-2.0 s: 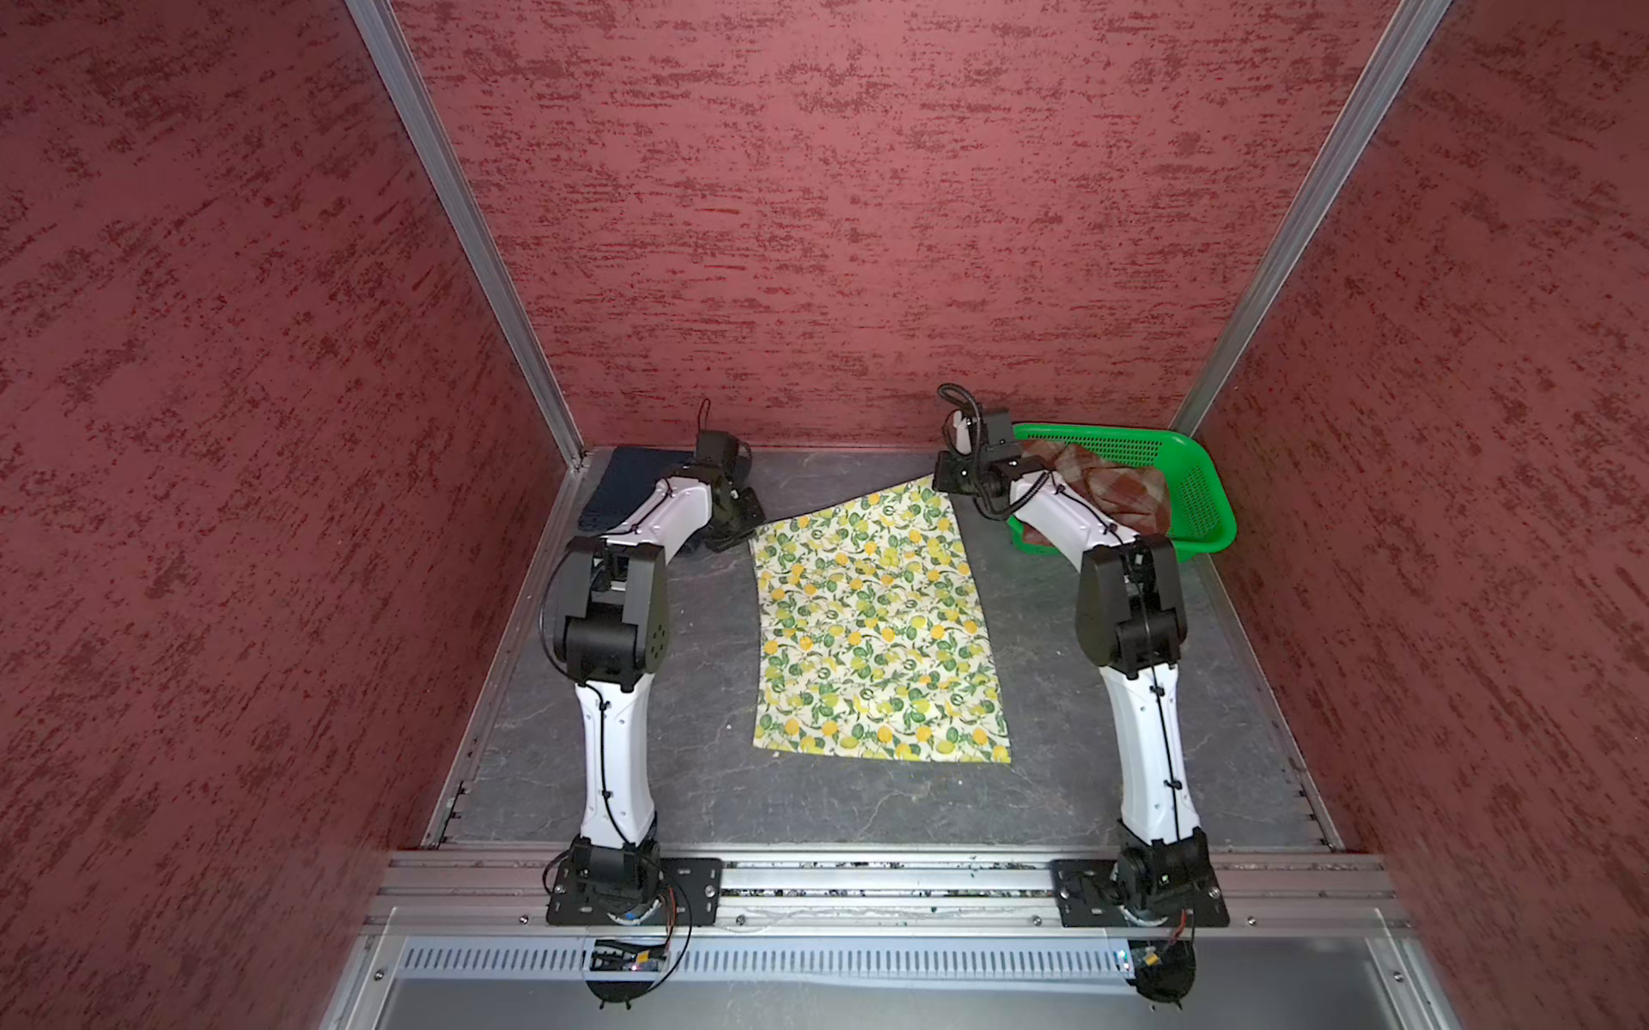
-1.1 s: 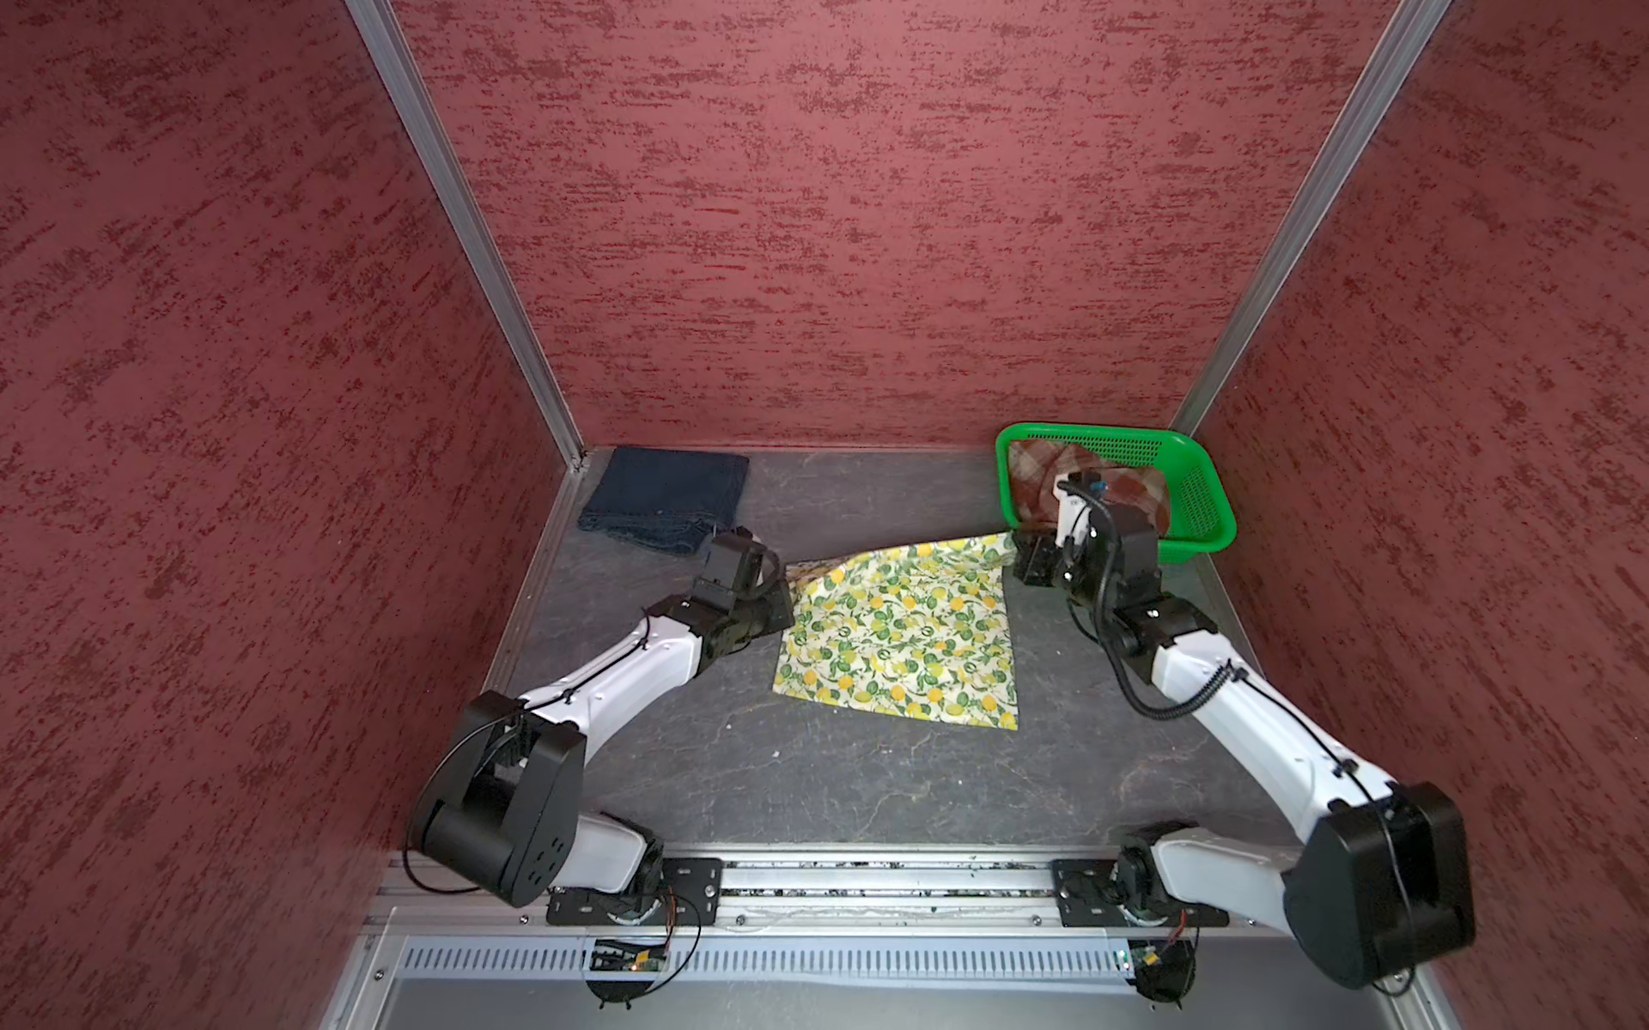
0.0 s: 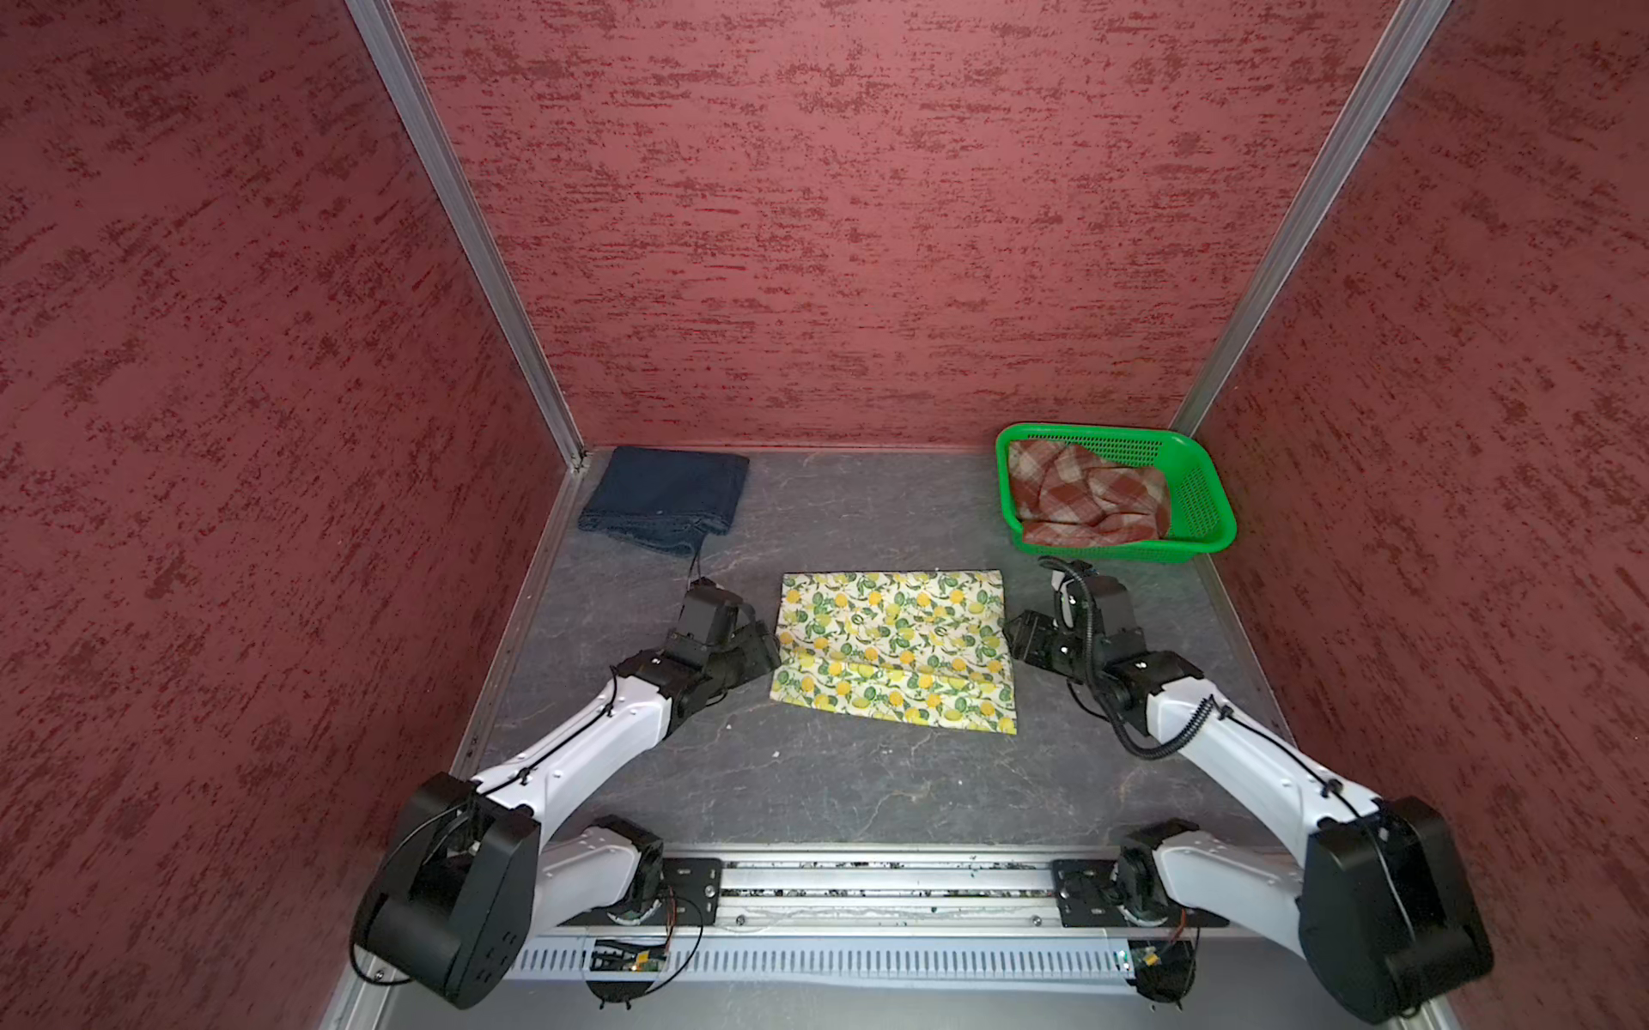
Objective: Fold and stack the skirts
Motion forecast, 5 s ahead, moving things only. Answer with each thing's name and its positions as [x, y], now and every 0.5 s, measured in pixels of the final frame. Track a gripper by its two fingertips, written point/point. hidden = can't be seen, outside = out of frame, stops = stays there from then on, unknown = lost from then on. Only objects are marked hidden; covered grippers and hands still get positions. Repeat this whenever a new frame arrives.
robot's left gripper: [737, 661]/[776, 643] [757, 680]/[786, 661] [759, 679]/[783, 658] [765, 674]/[780, 650] [771, 664]/[778, 651] [782, 651]/[782, 651] [783, 650]/[783, 650] [782, 656]/[783, 656] [784, 654]/[785, 653] [785, 649]/[785, 648] [782, 613]/[782, 612]
robot's right gripper: [1002, 629]/[1033, 639] [996, 673]/[1018, 683] [998, 689]/[1015, 697] [999, 689]/[1016, 697] [1002, 690]/[1018, 698] [1003, 690]/[1024, 700] [999, 691]/[1017, 701] [997, 677]/[1016, 687] [1001, 675]/[1013, 682] [1010, 659]/[1011, 660] [1027, 623]/[1028, 623]

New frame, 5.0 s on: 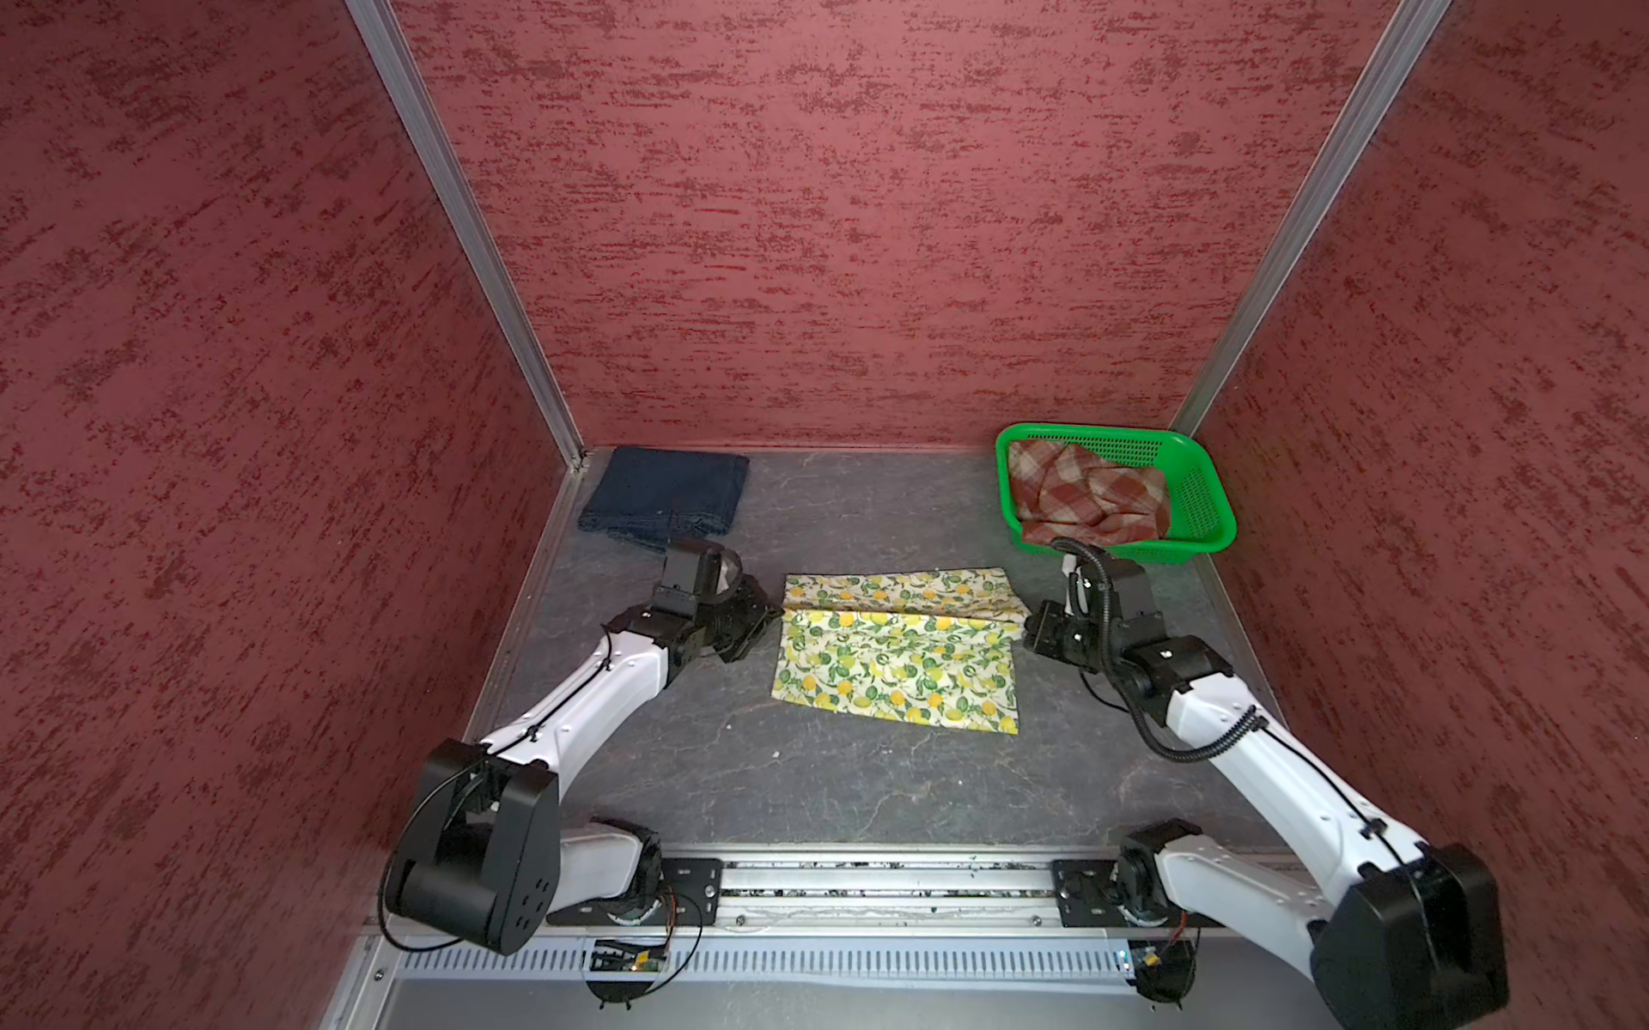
lemon-print skirt: [899, 646] [898, 658] [897, 667] [897, 667] [871, 648] [814, 615] stops
robot's left gripper: [782, 613]/[782, 612] [776, 673]/[776, 672] [754, 674]/[782, 644] [766, 677]/[788, 663] [729, 678]/[764, 654] [715, 679]/[748, 654] [741, 707]/[760, 696] [739, 706]/[768, 688] [728, 698]/[761, 677] [727, 688]/[761, 668] [729, 684]/[764, 664]
robot's right gripper: [1027, 623]/[1028, 623] [1027, 687]/[1031, 689] [1021, 672]/[1043, 681] [1013, 688]/[1033, 696] [961, 649]/[981, 655] [902, 557]/[933, 560] [932, 593]/[962, 599] [919, 590]/[944, 597] [909, 590]/[930, 603] stops

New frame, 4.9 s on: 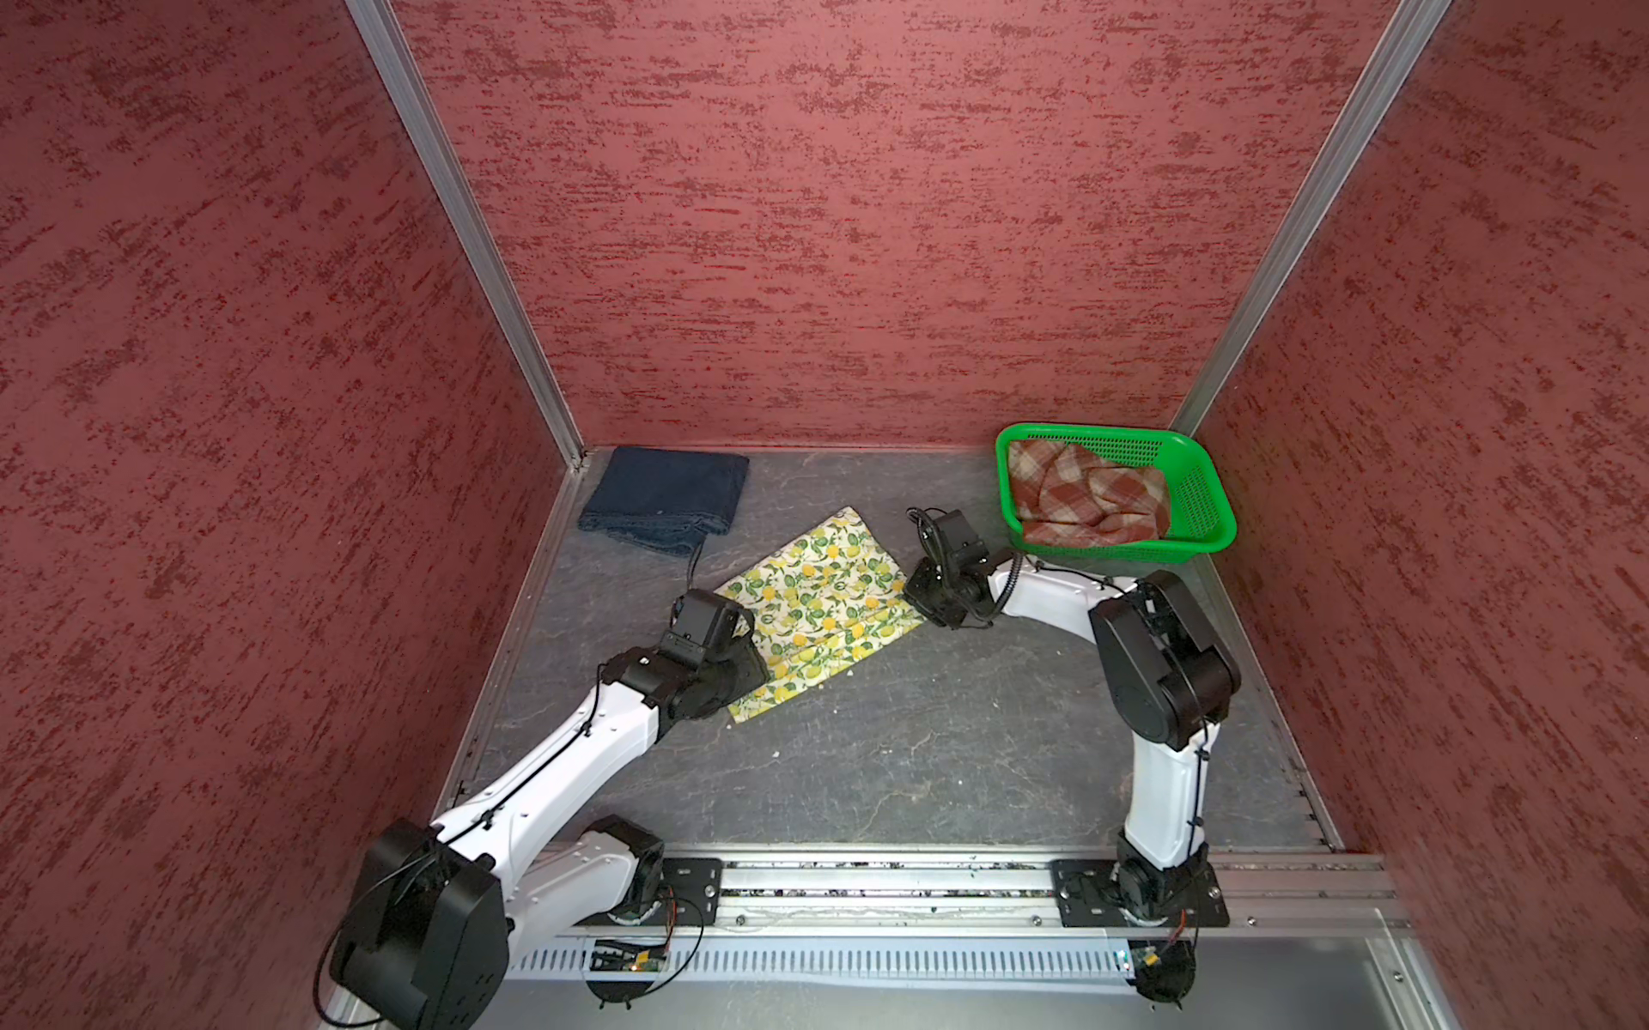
robot's left gripper: [729, 684]/[763, 664] [726, 683]/[761, 663] [712, 678]/[746, 656] [710, 677]/[743, 655] [716, 721]/[741, 696] [724, 701]/[731, 693] [721, 659]/[722, 658] [723, 675]/[724, 674] [742, 671]/[742, 671] [748, 742]/[749, 741] [751, 689]/[751, 688]
robot's right gripper: [905, 595]/[921, 608] [910, 594]/[911, 595] [911, 585]/[912, 586] [910, 588]/[912, 589] [907, 589]/[908, 590] [906, 589]/[907, 591] [905, 583]/[907, 585] [906, 575]/[907, 576] [913, 574]/[915, 575] [925, 618]/[926, 619] [916, 581]/[917, 582]

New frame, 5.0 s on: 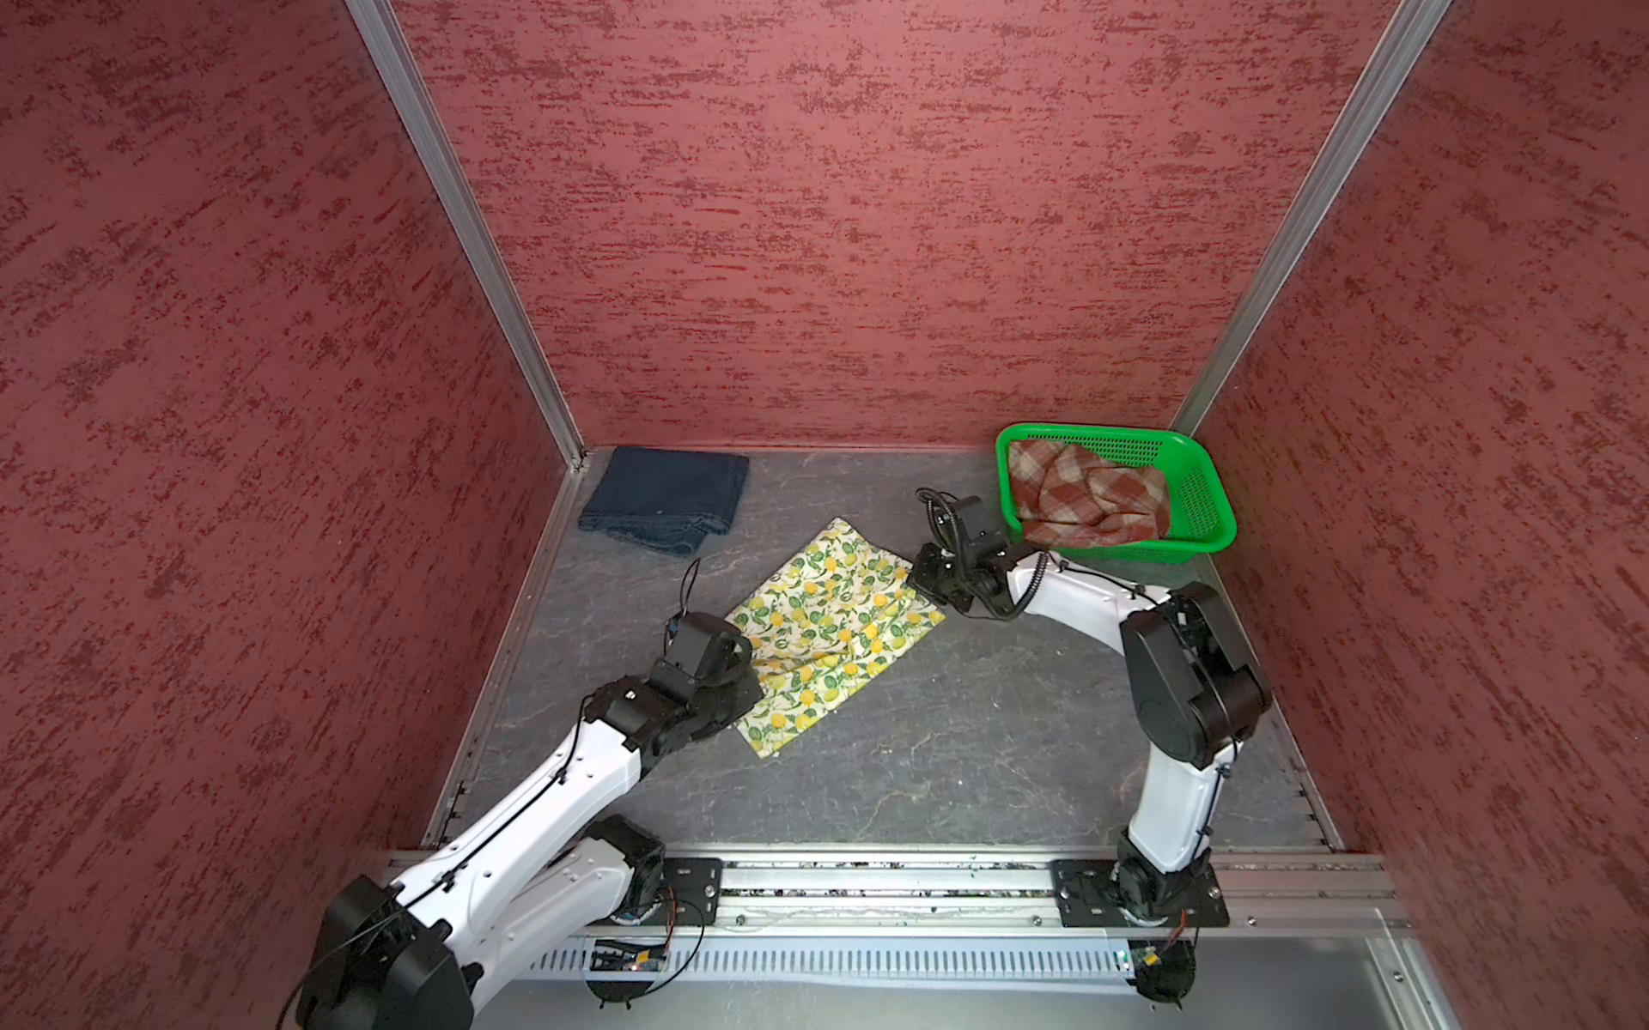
lemon-print skirt: [827, 636] [826, 641] [824, 648] [824, 649] [828, 650] [833, 651] [841, 653] [856, 651] [858, 654] [849, 641] [841, 628]
robot's left gripper: [751, 689]/[751, 688] [761, 729]/[762, 729] [763, 753]/[777, 744] [724, 760]/[768, 727] [710, 751]/[743, 716] [734, 710]/[761, 685] [736, 701]/[765, 677] [738, 702]/[773, 678] [743, 707]/[744, 706] [738, 657]/[740, 657] [737, 606]/[739, 606]
robot's right gripper: [916, 581]/[917, 582] [929, 600]/[931, 601] [919, 608]/[939, 619] [913, 569]/[951, 574] [904, 591]/[938, 588] [910, 618]/[924, 618] [932, 649]/[945, 650] [952, 613]/[971, 617] [966, 589]/[996, 596] [961, 584]/[994, 592] [939, 612]/[963, 620]

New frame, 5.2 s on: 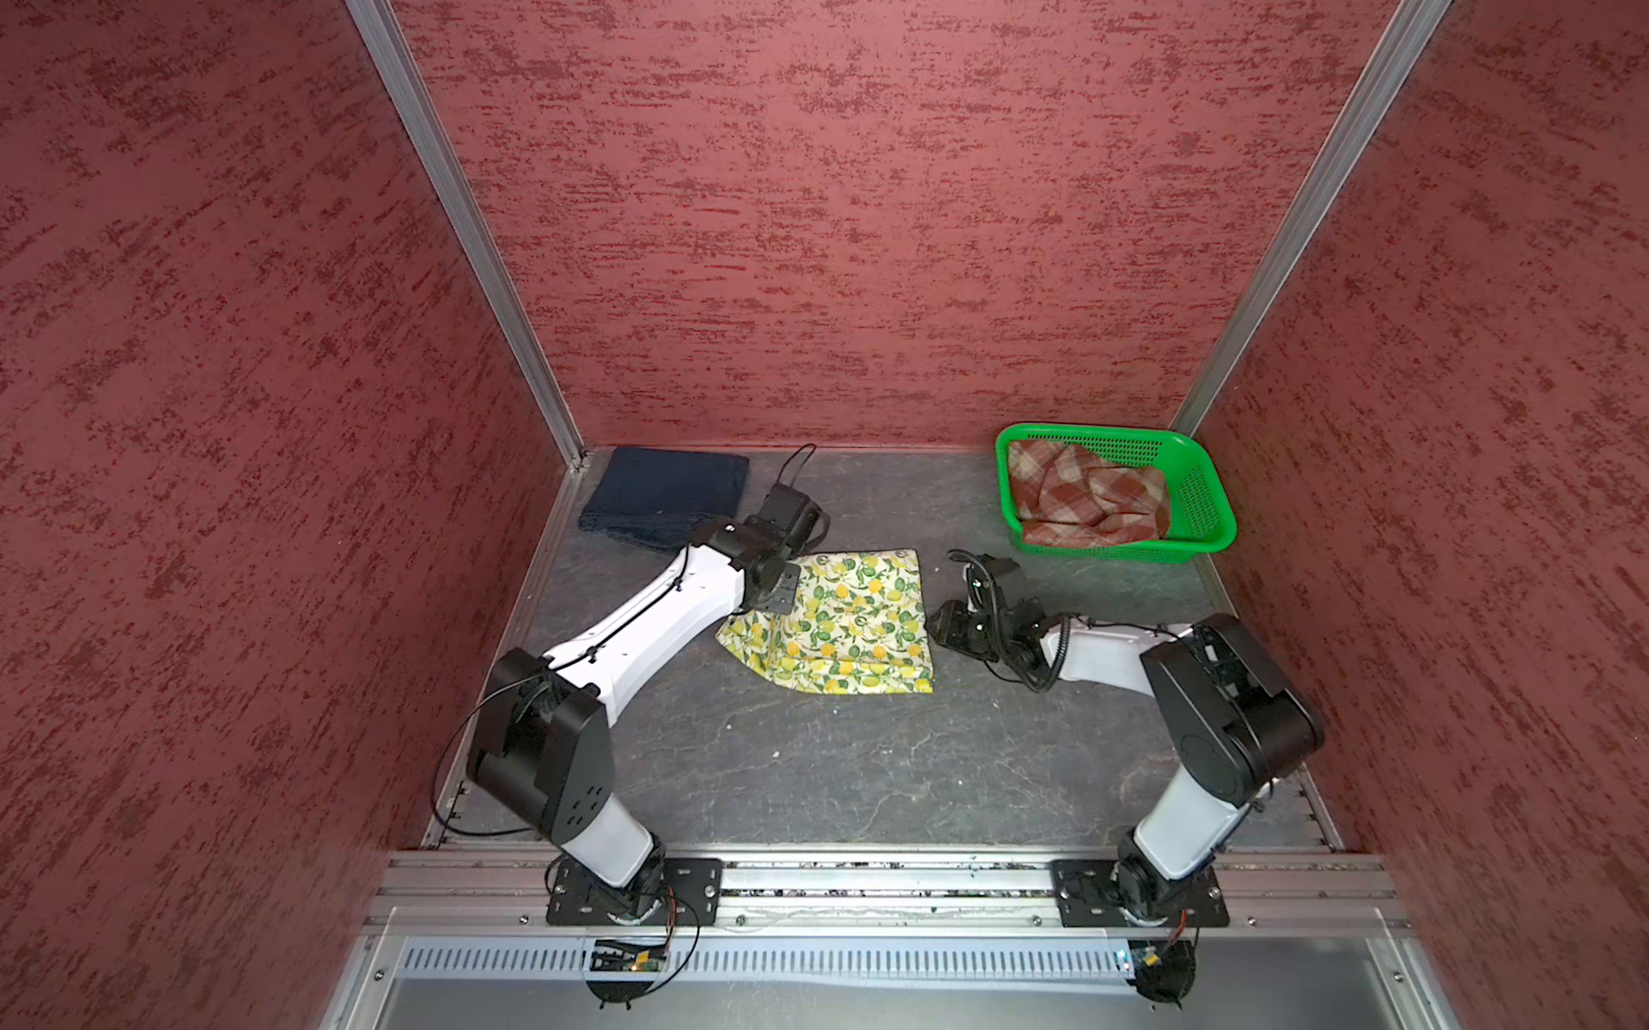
lemon-print skirt: [837, 623] [854, 617] [860, 614] [870, 618] [873, 618] stops
robot's left gripper: [755, 588]/[756, 588] [829, 586]/[830, 586] [889, 599]/[890, 600] [908, 600]/[934, 612] [932, 542]/[987, 556] [808, 590]/[857, 589] [795, 656]/[839, 652] [799, 659]/[835, 654] [810, 657]/[811, 657] [813, 651]/[814, 651] [788, 649]/[827, 645]
robot's right gripper: [924, 625]/[945, 633] [916, 630]/[919, 632] [911, 631]/[914, 632] [921, 634]/[938, 648] [954, 635]/[977, 653] [939, 598]/[966, 602] [895, 585]/[926, 578] [868, 608]/[903, 593] [883, 600]/[896, 594] [924, 560]/[962, 559] [927, 542]/[968, 540]

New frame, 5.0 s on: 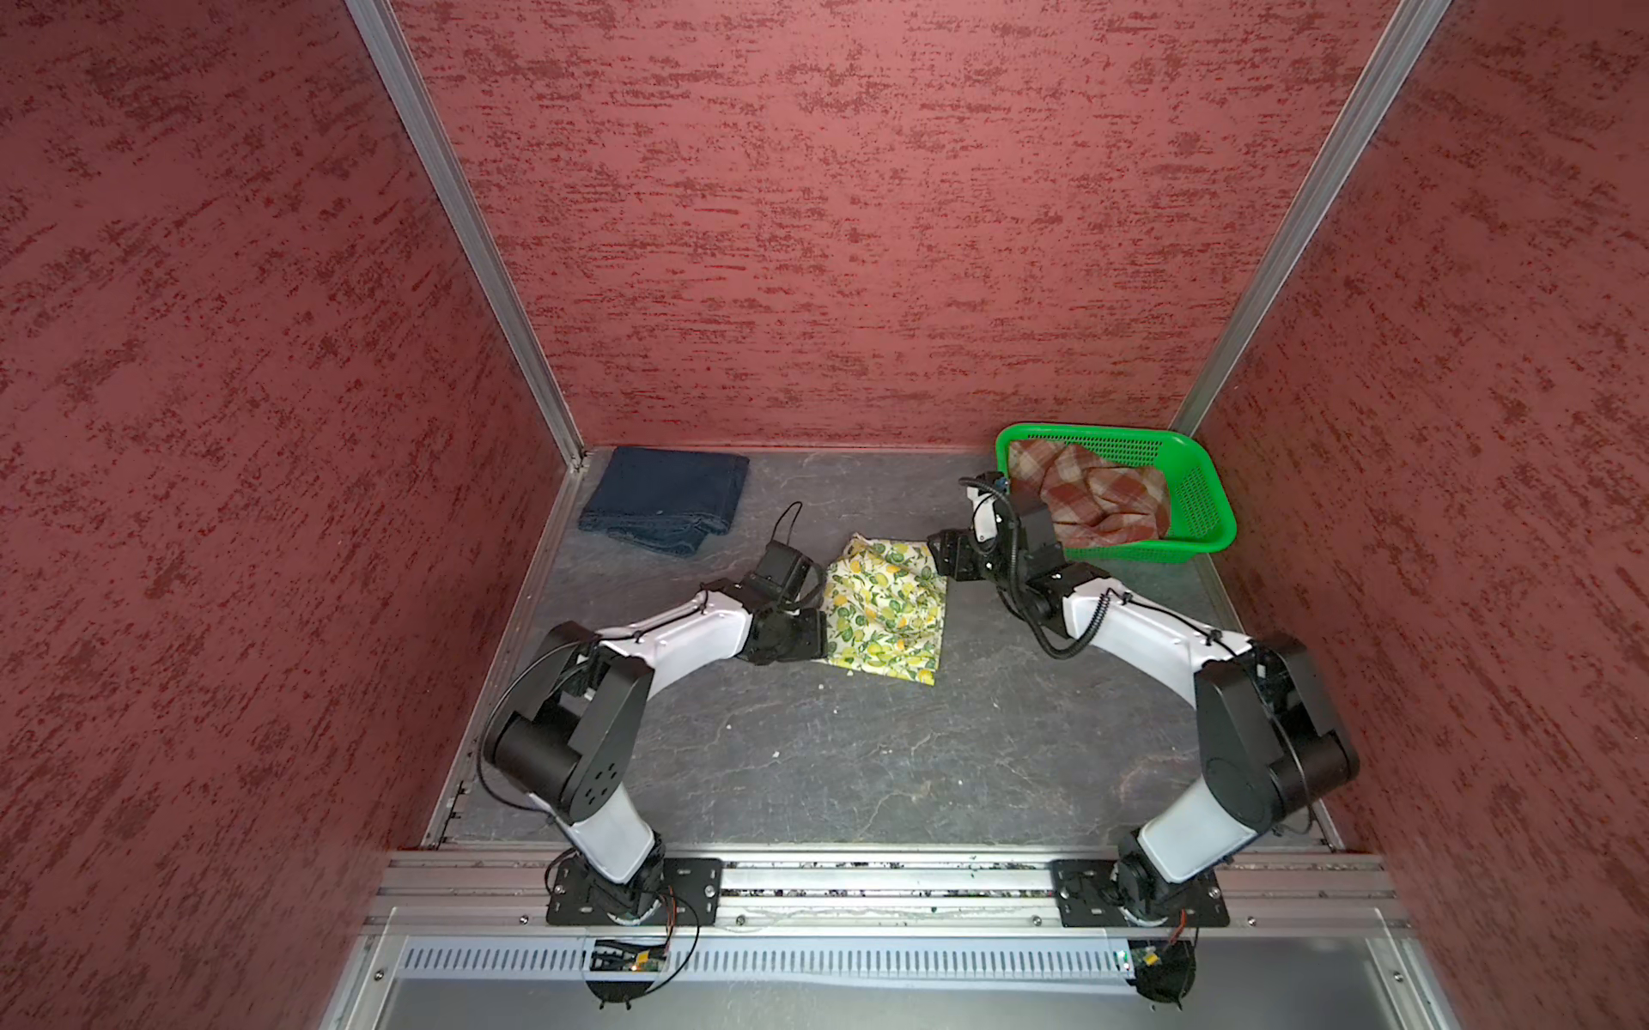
lemon-print skirt: [884, 610] [886, 609] [888, 608] [896, 602] [908, 592] [915, 587] [902, 598] [886, 609] stops
robot's left gripper: [788, 649]/[827, 645] [800, 629]/[843, 631] [801, 631]/[843, 634] [835, 621]/[874, 631] [866, 616]/[904, 629] [901, 614]/[936, 630] [872, 635]/[898, 646] [833, 658]/[865, 669] [840, 624]/[876, 637] [838, 651]/[873, 662] [840, 650]/[876, 662]
robot's right gripper: [927, 542]/[968, 540] [895, 585]/[938, 572] [908, 592]/[922, 586] [932, 550]/[936, 550] [930, 550]/[965, 555] [961, 503]/[1000, 513] [983, 513]/[1026, 526] [931, 561]/[982, 574] [893, 589]/[943, 602] [917, 580]/[965, 597] [928, 574]/[957, 587]

